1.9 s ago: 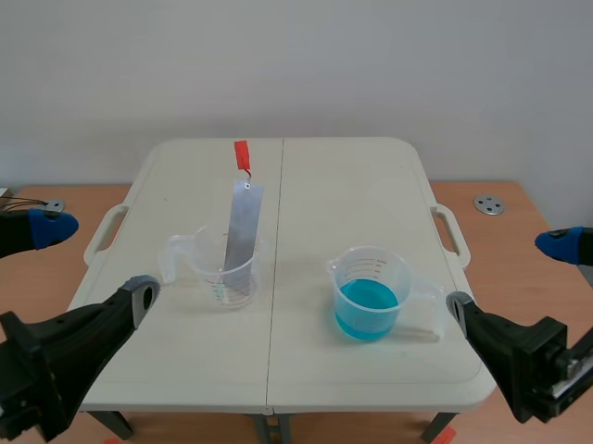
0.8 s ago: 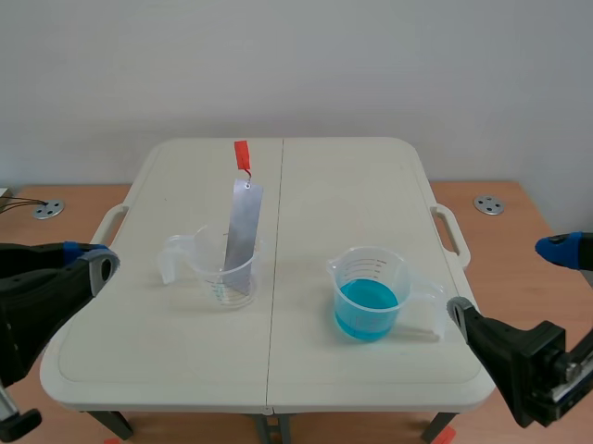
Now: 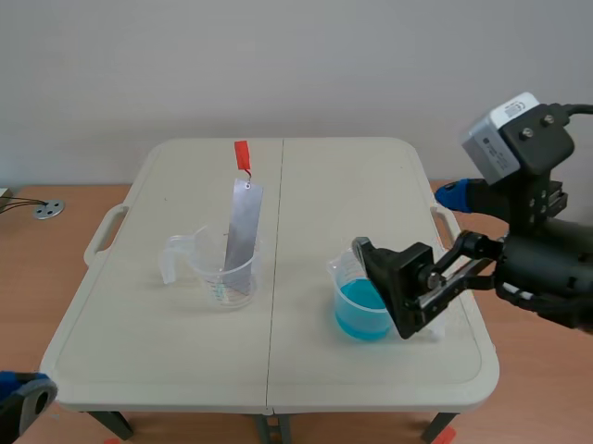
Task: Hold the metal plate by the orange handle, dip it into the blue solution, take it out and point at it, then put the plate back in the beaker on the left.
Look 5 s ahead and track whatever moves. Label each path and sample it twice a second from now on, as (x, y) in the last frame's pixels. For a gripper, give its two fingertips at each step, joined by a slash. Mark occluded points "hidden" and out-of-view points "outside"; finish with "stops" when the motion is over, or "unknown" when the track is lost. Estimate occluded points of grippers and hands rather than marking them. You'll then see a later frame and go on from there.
metal plate with orange handle: (243, 226) (243, 226) (243, 226) (243, 226) (243, 226) (240, 226) (229, 229) (220, 232) (214, 190) (219, 161) (242, 113)
robot's left gripper: (43, 395)/(43, 395) outside outside outside outside stops
robot's right gripper: (367, 240)/(443, 199) (313, 210)/(382, 184) (251, 200)/(316, 177) (208, 177)/(275, 157) (190, 171)/(258, 151) (203, 168)/(248, 154) (223, 162)/(225, 161) (200, 168)/(201, 168) (192, 126)/(193, 125) (190, 85)/(192, 84) (223, 11)/(225, 9)

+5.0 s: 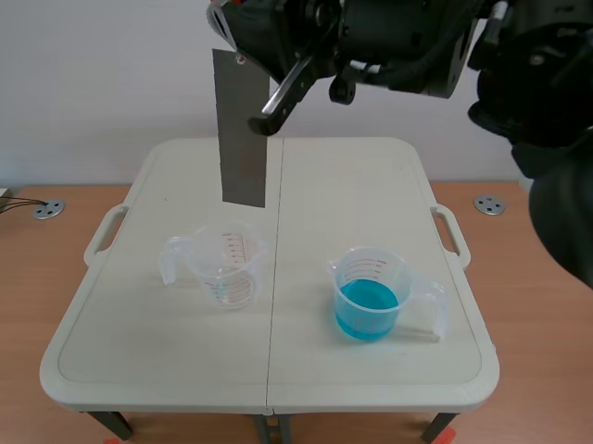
metal plate with orange handle: (242, 113) (324, 102) (386, 114) (403, 133) stops
robot's left gripper: outside outside (73, 274)/(73, 274) (169, 226)/(169, 226) (240, 226)/(240, 226) (293, 233)/(293, 233) (312, 224)/(312, 224) (312, 224)/(312, 224) (254, 219)/(254, 219) (108, 284)/(108, 284) outside
robot's right gripper: (223, 11)/(225, 9) outside (409, 12)/(411, 10) (426, 26)/(428, 25) (426, 26)/(428, 25) (426, 26)/(428, 25) (426, 26)/(428, 25) (426, 26)/(428, 25) (426, 26)/(428, 25) (426, 26)/(428, 25) (426, 31)/(428, 30)

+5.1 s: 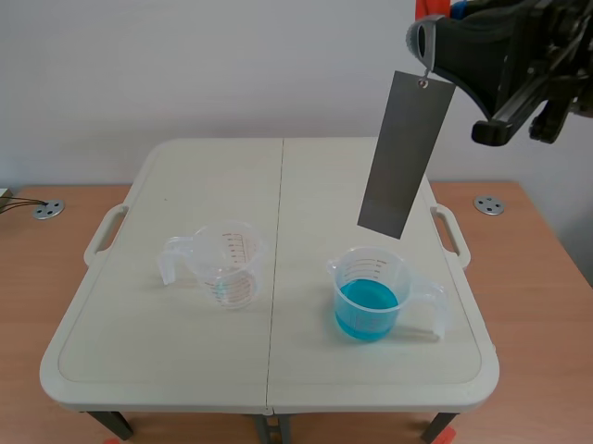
metal plate with orange handle: (405, 138) (403, 158) (395, 202) (381, 257) (374, 265) (376, 264) (377, 264) (377, 264) (377, 264) (375, 264) (374, 244)
robot's right gripper: (425, 32)/(427, 31) (422, 61)/(424, 60) (408, 121)/(410, 120) (386, 197)/(387, 196) (373, 219)/(375, 219) (375, 218)/(376, 217) (375, 218)/(376, 218) (375, 219)/(377, 218) (375, 219)/(377, 218) (375, 215)/(377, 214) (371, 188)/(373, 186)

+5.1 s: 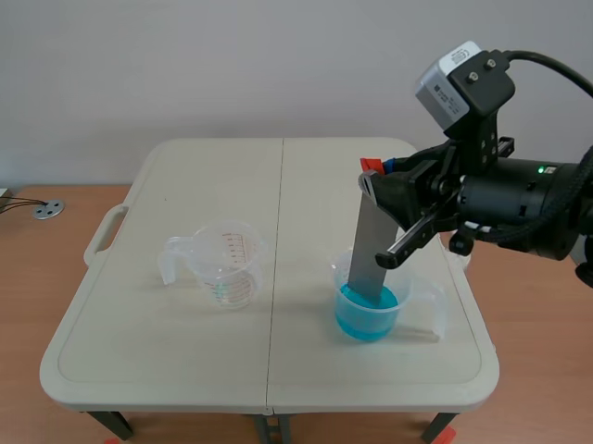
metal plate with orange handle: (373, 237) (374, 200) (375, 162) (376, 154) (377, 154) (377, 154) (378, 154) (378, 154) (368, 146) (352, 133) (335, 120)
robot's left gripper: outside outside outside (20, 326)/(20, 326) (168, 201)/(168, 201) (244, 230)/(244, 230) (285, 237)/(285, 237) (300, 234)/(300, 234) (300, 234)/(300, 234) (211, 227)/(211, 227) (67, 320)/(67, 320)
robot's right gripper: (369, 179)/(371, 178) (376, 123)/(378, 122) (383, 64)/(385, 63) (383, 56)/(385, 54) (383, 56)/(385, 55) (383, 56)/(385, 55) (382, 55)/(385, 54) (382, 55)/(385, 54) (382, 55)/(385, 54) (383, 35)/(385, 33) (336, 9)/(339, 7)

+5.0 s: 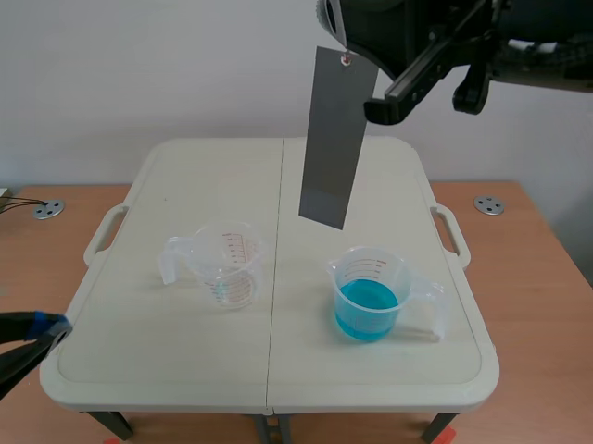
metal plate with orange handle: (335, 120) (268, 103) (215, 124) (206, 124) (206, 152) (195, 182) (211, 202) (221, 218) (226, 229) (229, 235) (235, 233)
robot's left gripper: (67, 320)/(67, 320) outside outside outside outside outside outside outside outside outside outside
robot's right gripper: (336, 9)/(339, 7) outside (176, 19)/(179, 18) (172, 24)/(174, 23) (176, 66)/(178, 65) (173, 103)/(174, 102) (187, 133)/(189, 131) (196, 155)/(198, 154) (206, 176)/(207, 175) (212, 175)/(215, 173) (183, 189)/(244, 155)

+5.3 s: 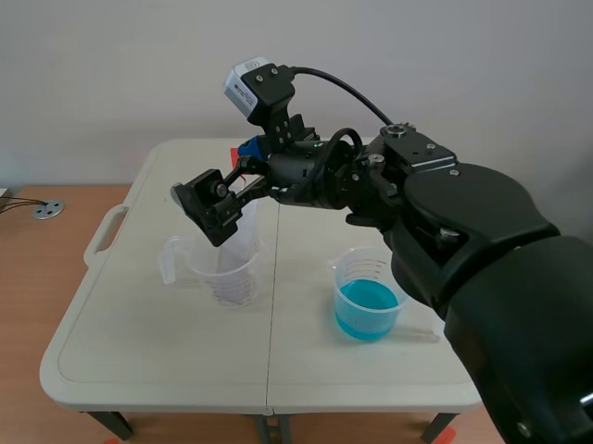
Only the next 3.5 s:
robot's left gripper: outside (9, 331)/(77, 396) (63, 180)/(138, 254) (118, 145)/(195, 208) (146, 153)/(223, 215) (146, 153)/(223, 215) (146, 153)/(223, 215) (130, 138)/(209, 199)
robot's right gripper: (182, 187)/(243, 153) (219, 143)/(282, 98) (304, 190)/(369, 138) (358, 257)/(422, 201) (378, 268)/(443, 211) stops

